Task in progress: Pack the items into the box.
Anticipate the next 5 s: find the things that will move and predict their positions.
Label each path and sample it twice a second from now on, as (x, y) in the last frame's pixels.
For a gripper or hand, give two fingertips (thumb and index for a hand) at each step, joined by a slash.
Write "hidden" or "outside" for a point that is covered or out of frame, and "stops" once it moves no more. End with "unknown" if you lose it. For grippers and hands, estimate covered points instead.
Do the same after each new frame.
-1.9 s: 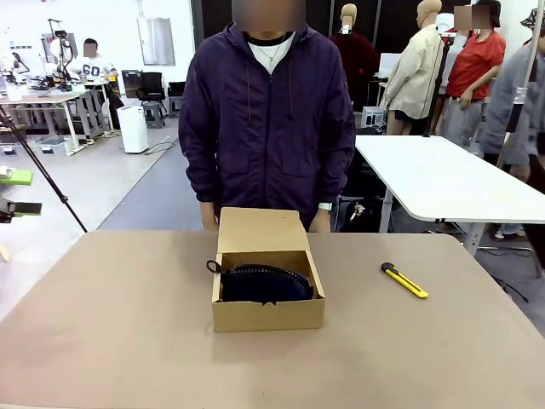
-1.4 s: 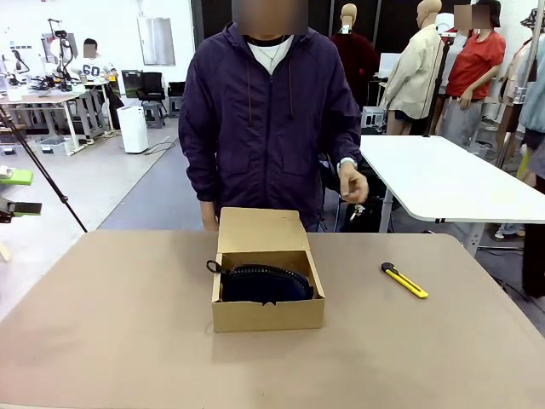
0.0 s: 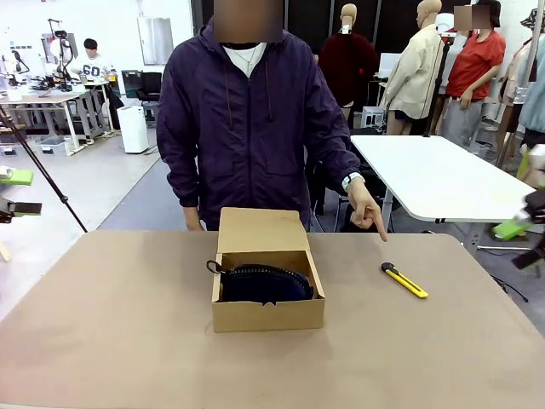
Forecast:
hand on the left: (203, 233)/(198, 241) (210, 231)/(205, 240) (216, 230)/(212, 239) stops
hand on the right: (368, 217)/(386, 240) (351, 216)/(361, 235) (328, 225)/(332, 237) (317, 233)/(321, 242) (311, 235)/(316, 244) stops
robot's right gripper: (514, 267)/(496, 236) (491, 275)/(463, 284) (487, 280)/(461, 292) (462, 273)/(438, 286) (428, 273)/(406, 286) (422, 276)/(403, 289) (419, 276)/(400, 289) (419, 276)/(400, 288) (415, 276)/(401, 285) (409, 277)/(403, 281) (409, 278)/(403, 281)

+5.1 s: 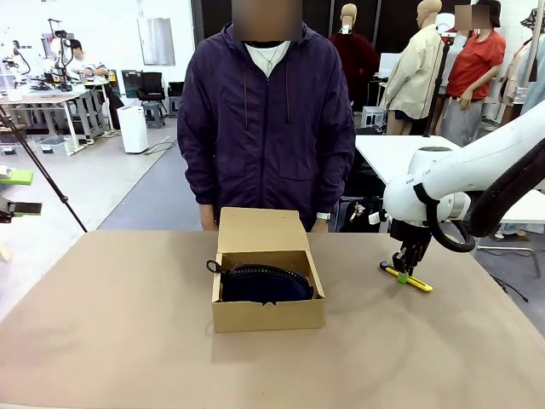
yellow utility knife: (406, 277) (427, 253) (468, 252) (473, 262) (442, 233) (328, 218) (252, 225) (253, 248) (266, 259) hidden hidden
robot's right gripper: (409, 278)/(403, 281) (429, 254)/(424, 258) (468, 253)/(465, 258) (475, 262)/(472, 268) (444, 236)/(442, 243) (303, 190)/(305, 198) (244, 226)/(249, 234) (257, 256)/(262, 263) (269, 260)/(273, 267) (270, 257)/(276, 269) (267, 249)/(280, 273)

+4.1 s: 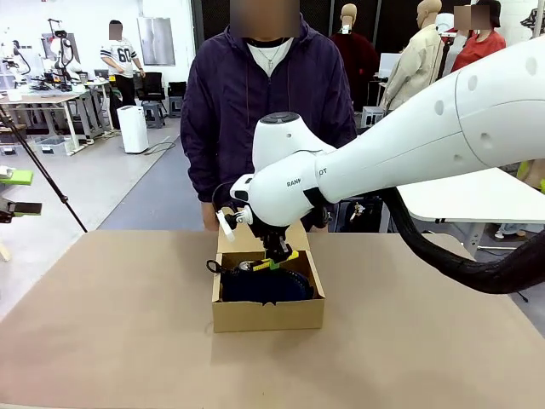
hand on the left: (217, 230)/(213, 239) (217, 230)/(213, 239) (217, 230)/(213, 239) (217, 230)/(213, 239) (218, 230)/(214, 239) (218, 230)/(214, 239) (218, 230)/(214, 239) (219, 229)/(214, 237) (226, 175)/(222, 183) outside (236, 227)/(216, 250)
hand on the right: (310, 235)/(315, 244) (310, 235)/(315, 244) (310, 235)/(315, 244) (310, 235)/(315, 244) (310, 235)/(315, 243) (310, 234)/(315, 243) (310, 234)/(315, 243) (311, 234)/(316, 242) (316, 186)/(321, 192) outside (273, 225)/(294, 245)
robot's right gripper: (269, 260)/(273, 267) (269, 256)/(277, 270) (267, 248)/(280, 273) (275, 239)/(287, 264) (375, 207)/(378, 222) (503, 231)/(499, 220) (498, 246)/(500, 209) (498, 251)/(499, 215) stops

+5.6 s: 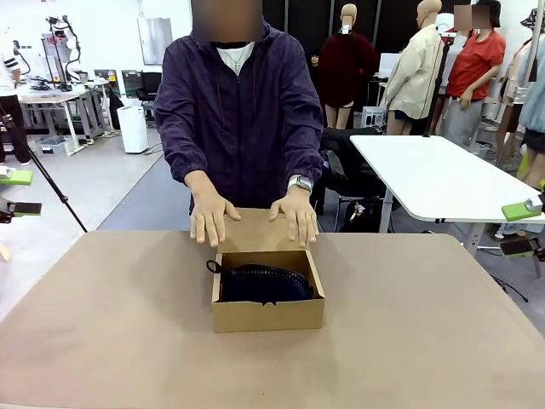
hand on the left: (240, 219)/(222, 241) (236, 214)/(222, 236) (223, 194)/(221, 208) (220, 210)/(217, 221) (217, 226)/(213, 234) (214, 230)/(209, 239) stops
hand on the right: (270, 220)/(292, 239) (282, 211)/(299, 231) (311, 195)/(315, 212) (312, 212)/(316, 225) (312, 229)/(317, 239) stops
robot's left gripper: (32, 182)/(40, 208) (88, 195)/(87, 218) (125, 215)/(117, 234) (127, 211)/(119, 230) (168, 208)/(162, 225) (195, 214)/(191, 230) (213, 218)/(211, 232) (214, 219)/(215, 235) (219, 220)/(220, 234) (226, 222)/(226, 235) (229, 225)/(230, 231)
robot's right gripper: (501, 251)/(501, 215) (449, 246)/(446, 218) (386, 262)/(375, 246) (386, 261)/(376, 245) (350, 255)/(339, 240) (320, 258)/(311, 244) (314, 249)/(307, 233) (309, 245)/(306, 228) (305, 244)/(302, 226) (298, 241)/(294, 225) (293, 237)/(291, 229)

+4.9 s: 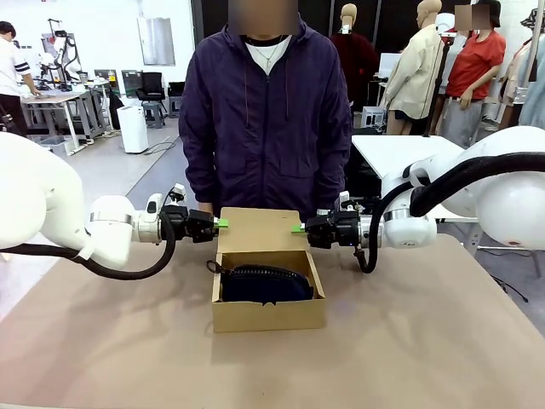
cardboard box with hinged lid: (267, 272) (266, 260) (265, 253) (264, 249) (264, 249) (261, 241) (261, 244) (260, 251) (260, 259) (259, 268) (259, 271)
dark blue zippered pouch: (265, 285) (263, 284) (263, 283) (262, 282) (261, 282) (259, 277) stops
robot's left gripper: (229, 225)/(229, 232) (232, 220)/(232, 220) (232, 212)/(232, 212) (230, 207)/(230, 207) (230, 210)/(230, 210) (229, 201)/(229, 201) (229, 208)/(229, 207) (227, 214)/(228, 213) (224, 231)/(225, 229) (220, 237)/(225, 222) (196, 236)/(209, 209)
robot's right gripper: (294, 239)/(291, 229) (292, 228)/(291, 225) (294, 221)/(293, 218) (296, 212)/(296, 211) (297, 214)/(297, 213) (297, 205)/(297, 205) (294, 208)/(294, 211) (294, 218)/(294, 223) (291, 227)/(292, 233) (295, 220)/(295, 237) (305, 224)/(308, 249)

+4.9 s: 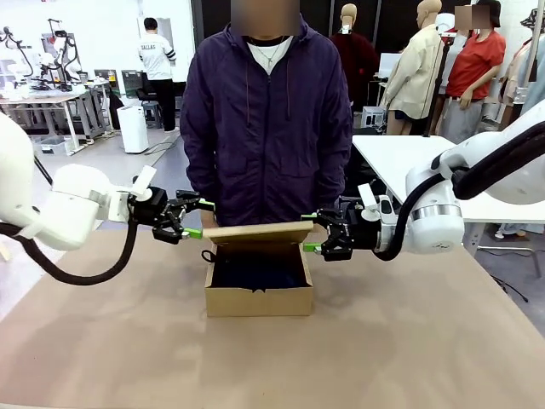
cardboard box with hinged lid: (259, 269) (259, 279) stops
hand on the left: (217, 230)/(212, 239) (218, 230)/(212, 239) (218, 230)/(212, 239) (218, 230)/(212, 239) (218, 230)/(212, 239) (218, 230)/(212, 239) (219, 230)/(213, 238) (223, 230)/(216, 238) (225, 228)/(218, 235) (218, 230)/(210, 236) (212, 249)/(204, 256)
hand on the right: (311, 233)/(316, 241) (310, 233)/(316, 241) (310, 233)/(316, 241) (310, 233)/(316, 241) (310, 233)/(316, 241) (310, 233)/(316, 241) (309, 233)/(315, 241) (305, 232)/(312, 240) (305, 227)/(307, 235) (312, 225)/(312, 238) (307, 252)/(319, 270)
robot's left gripper: (204, 235)/(215, 209) (149, 240)/(165, 212) (172, 200)/(172, 184) (213, 234)/(218, 214) (221, 252)/(228, 234) (219, 271)/(231, 254) (215, 274)/(229, 256) (184, 232)/(195, 220) (84, 176)/(99, 189) (50, 193)/(62, 208) (51, 186)/(63, 202)
robot's right gripper: (301, 221)/(303, 246) (350, 215)/(353, 239) (338, 196)/(334, 209) (299, 207)/(296, 220) (283, 241)/(283, 259) (285, 251)/(285, 270) (286, 250)/(286, 269) (323, 209)/(322, 216) (410, 188)/(417, 171) (472, 210)/(476, 193) (471, 209)/(476, 192)

